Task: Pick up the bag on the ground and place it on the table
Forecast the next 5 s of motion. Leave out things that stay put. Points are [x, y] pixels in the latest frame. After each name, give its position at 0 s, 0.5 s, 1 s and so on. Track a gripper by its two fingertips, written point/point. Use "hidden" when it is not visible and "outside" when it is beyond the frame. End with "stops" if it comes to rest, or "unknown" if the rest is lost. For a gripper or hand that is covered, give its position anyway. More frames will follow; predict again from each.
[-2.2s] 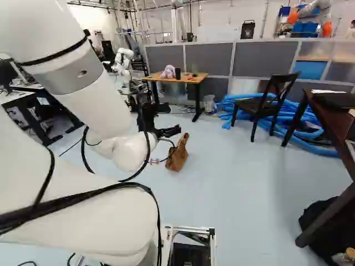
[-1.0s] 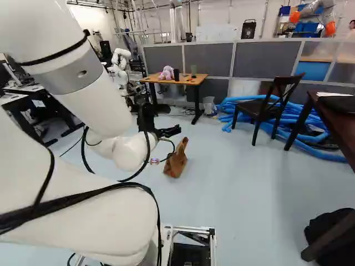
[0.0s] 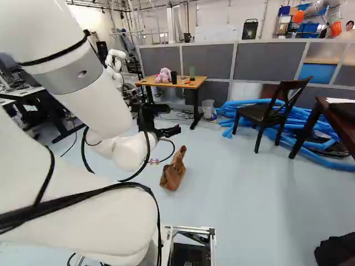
brown paper bag: [173, 172] [172, 178] [171, 184] stops
black two-finger gripper: [143, 126]/[180, 129] [143, 126]/[180, 129] [143, 126]/[180, 129] [144, 125]/[180, 128] [146, 123]/[180, 126] [149, 125]/[180, 128] [152, 127]/[181, 130] [154, 130]/[181, 134] [155, 135]/[180, 139] [157, 139]/[180, 143] [158, 144]/[180, 148]

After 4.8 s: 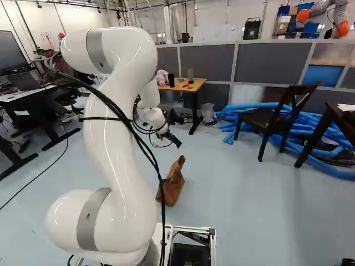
black two-finger gripper: [158, 142]/[180, 146] [159, 146]/[180, 150] [160, 149]/[181, 153] [161, 153]/[181, 156] [162, 156]/[182, 160] [163, 159]/[182, 163] [164, 162]/[182, 166] [164, 165]/[183, 169] [165, 168]/[183, 172] [166, 171]/[183, 175] [167, 174]/[183, 178]

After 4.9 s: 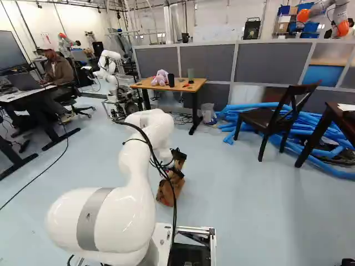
brown paper bag: [171, 185] [171, 185] [171, 185] [172, 183] [172, 182] [173, 180] [174, 178] [174, 175] [174, 171] [174, 168] [173, 165]
black two-finger gripper: [166, 174]/[183, 177] [168, 177]/[183, 180] [173, 178]/[177, 180] [173, 176]/[176, 177] [173, 174]/[176, 174] [172, 171]/[176, 171] [172, 167]/[175, 168] [172, 164]/[175, 164] [171, 160]/[174, 161] [170, 157]/[174, 157] [170, 154]/[173, 154]

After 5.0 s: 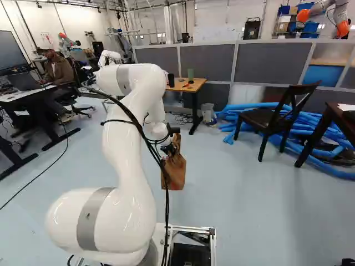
brown paper bag: [173, 165] [172, 161] [171, 157] [169, 153] [166, 150] [164, 147] [164, 142] [163, 138] [161, 134] [160, 129] [157, 126]
black two-finger gripper: [170, 154]/[173, 154] [169, 150]/[172, 150] [167, 145]/[171, 146] [165, 141]/[169, 141] [163, 137]/[167, 138] [162, 133]/[165, 134] [161, 128]/[164, 129] [159, 124]/[163, 124] [158, 119]/[161, 119] [156, 114]/[160, 115] [154, 110]/[158, 111]

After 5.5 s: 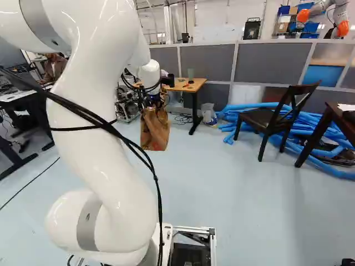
brown paper bag: [155, 123] [155, 121] [156, 118] [157, 116] [156, 113] [154, 111] [151, 107] [149, 103] [146, 99] [144, 93] [141, 87]
black two-finger gripper: [153, 107]/[156, 108] [152, 103]/[155, 104] [152, 100]/[155, 100] [152, 96]/[155, 96] [150, 91]/[153, 92] [148, 87]/[151, 87] [145, 81]/[149, 82] [142, 75]/[146, 76] [140, 69]/[144, 69] [137, 61]/[141, 62] [134, 53]/[138, 53]

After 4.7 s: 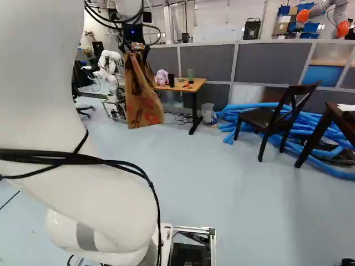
brown paper bag: [143, 91] [140, 85] [139, 81] stops
black two-finger gripper: [136, 58]/[140, 58] [133, 49]/[137, 50] [131, 45]/[135, 45] stops

